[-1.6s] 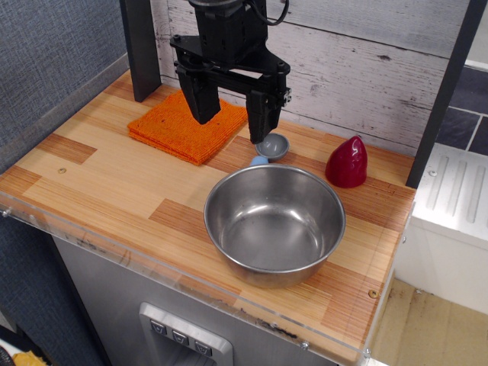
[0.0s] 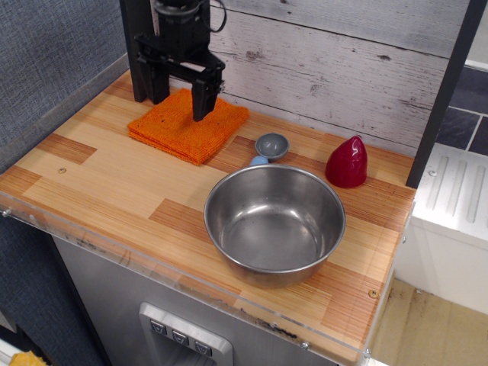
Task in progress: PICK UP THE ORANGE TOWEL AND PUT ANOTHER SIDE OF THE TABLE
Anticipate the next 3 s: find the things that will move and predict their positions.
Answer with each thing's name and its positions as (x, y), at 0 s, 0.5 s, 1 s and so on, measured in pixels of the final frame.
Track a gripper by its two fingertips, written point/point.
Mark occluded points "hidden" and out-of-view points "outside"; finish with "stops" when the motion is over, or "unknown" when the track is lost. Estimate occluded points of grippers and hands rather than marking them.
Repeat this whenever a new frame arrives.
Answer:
folded orange towel: (189, 124) (189, 124) (185, 136) (175, 164) (165, 193) stops
black robot gripper: (160, 101)/(201, 119) (165, 119)/(204, 134) (162, 141)/(201, 155) (145, 170)/(188, 184) (129, 199)/(175, 213) (159, 130)/(212, 147) (176, 101)/(230, 120)

